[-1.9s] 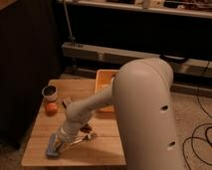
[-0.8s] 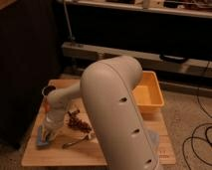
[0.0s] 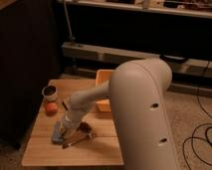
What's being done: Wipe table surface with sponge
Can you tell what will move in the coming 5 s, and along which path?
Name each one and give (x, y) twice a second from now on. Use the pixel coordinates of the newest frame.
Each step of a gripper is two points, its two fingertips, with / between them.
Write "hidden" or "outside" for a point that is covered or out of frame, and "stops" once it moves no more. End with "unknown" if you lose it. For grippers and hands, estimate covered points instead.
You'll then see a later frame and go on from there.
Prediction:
blue-gray sponge: (59, 133) (49, 146) (38, 147) (36, 140) (46, 130) (51, 134) (49, 145) (39, 153) (30, 145) (42, 136) (56, 135)
robot's right gripper: (60, 135)/(62, 135) (51, 148)/(52, 148) (40, 154)/(41, 154) (35, 143)/(37, 143) (46, 131)/(48, 131) (57, 131)/(58, 131) (52, 145)/(54, 145) (41, 158)/(43, 158) (29, 146)/(31, 145) (40, 135)/(41, 135) (60, 135)/(61, 136)

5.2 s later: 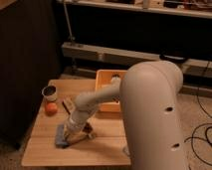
blue-gray sponge: (62, 136) (53, 148) (46, 150) (45, 137) (53, 128) (60, 133) (56, 142) (39, 145) (34, 133) (48, 128) (59, 131)
robot's right gripper: (64, 138)/(65, 138) (54, 150)/(56, 150) (48, 153)/(50, 153) (43, 139)/(44, 139) (55, 128)/(56, 128) (66, 133)/(67, 134) (59, 147)/(60, 147) (41, 151)/(43, 151) (36, 134)/(38, 134) (49, 130)/(50, 130) (61, 133)/(63, 133)

